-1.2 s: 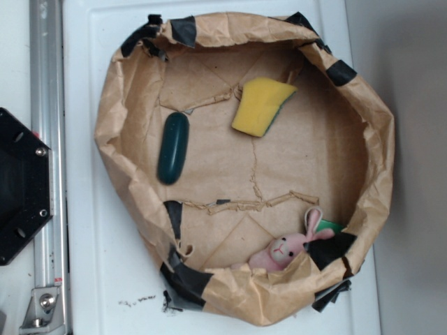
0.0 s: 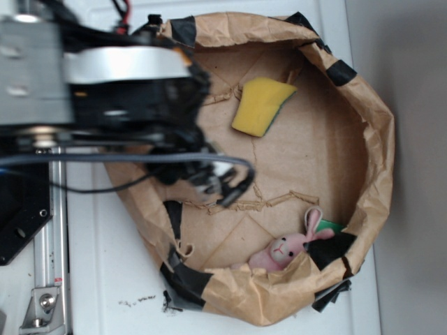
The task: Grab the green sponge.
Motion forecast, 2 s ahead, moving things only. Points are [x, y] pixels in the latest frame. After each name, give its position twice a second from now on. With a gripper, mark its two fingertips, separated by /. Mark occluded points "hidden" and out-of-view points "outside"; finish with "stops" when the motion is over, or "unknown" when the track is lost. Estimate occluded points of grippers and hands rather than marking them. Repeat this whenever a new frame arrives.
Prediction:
yellow and green sponge: [262, 106] [262, 106] [261, 104] [258, 110] [254, 116]
black robot gripper: [155, 115]/[199, 174] [221, 92]/[261, 142] [248, 87]/[288, 124] [248, 94]/[280, 124] [249, 100]/[272, 124]

